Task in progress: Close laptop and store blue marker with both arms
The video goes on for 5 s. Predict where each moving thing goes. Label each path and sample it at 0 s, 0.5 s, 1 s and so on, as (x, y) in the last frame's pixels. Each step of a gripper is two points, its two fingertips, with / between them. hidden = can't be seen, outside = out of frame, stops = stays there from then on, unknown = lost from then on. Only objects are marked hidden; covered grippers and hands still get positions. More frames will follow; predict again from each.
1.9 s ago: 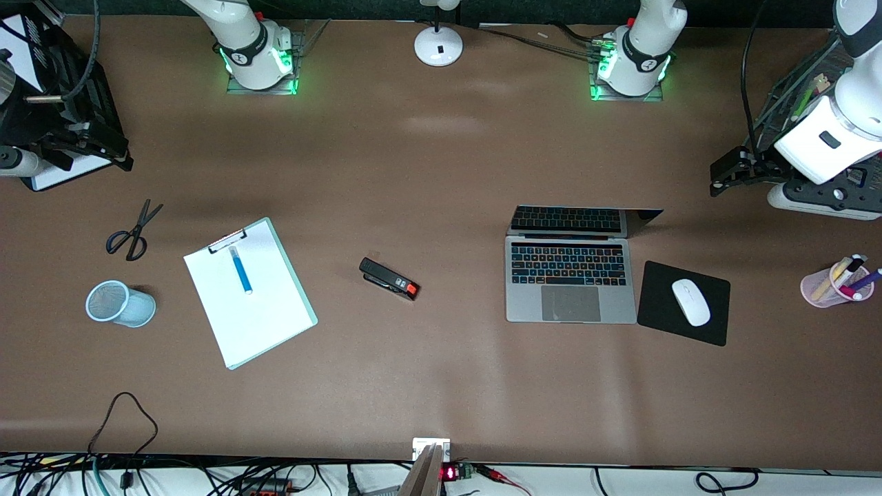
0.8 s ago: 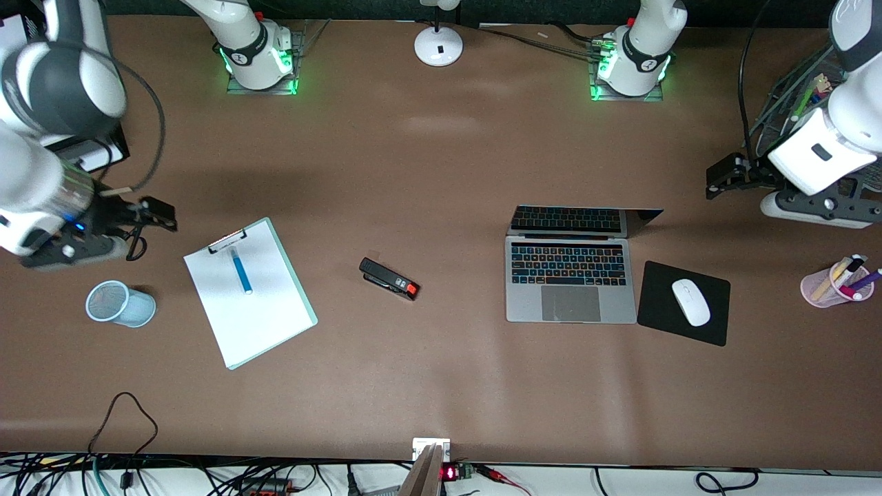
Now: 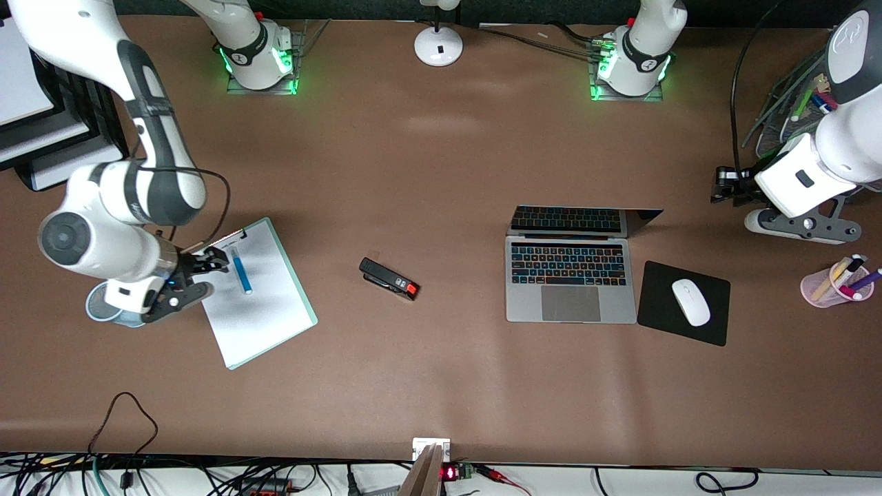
blue marker: (240, 269) (240, 269) (240, 269) hidden hidden hidden (204, 281) (160, 301) (127, 310) (112, 307) (109, 302)
robot's left gripper: (710, 198)/(733, 202) (667, 173)/(667, 173) (602, 179)/(603, 179) (580, 180)/(580, 180) (584, 199)/(584, 199) (599, 243)/(600, 243) (604, 280)/(604, 280) (587, 295)/(588, 295) (575, 304)/(576, 304) stops
robot's right gripper: (193, 284)/(224, 268) (215, 293)/(237, 276) (228, 293)/(245, 279) (236, 294)/(251, 282) (242, 295)/(254, 285) (245, 292)/(251, 288) (226, 305)/(232, 301) (160, 314)/(166, 308) (133, 325)/(138, 318) (116, 318)/(121, 310) (109, 303)/(113, 295)

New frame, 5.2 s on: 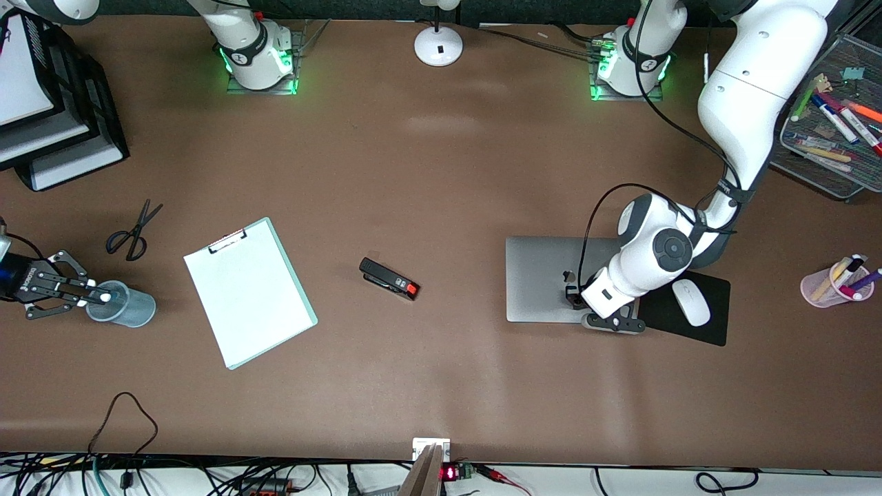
robot's left gripper: (573, 306)/(574, 306) (596, 301)/(596, 301) (625, 251)/(640, 253) (643, 217)/(694, 226) (676, 219)/(730, 232) (697, 207)/(750, 220) (726, 185)/(782, 193) stops
robot's right gripper: (109, 301)/(112, 293) (111, 298)/(115, 290) (108, 303)/(117, 281) (98, 315)/(115, 275) (76, 300)/(99, 267) (66, 249)/(100, 224) (72, 183)/(122, 173) (77, 154)/(134, 153) (74, 143)/(131, 143) (71, 146)/(128, 146) (76, 152)/(133, 150)

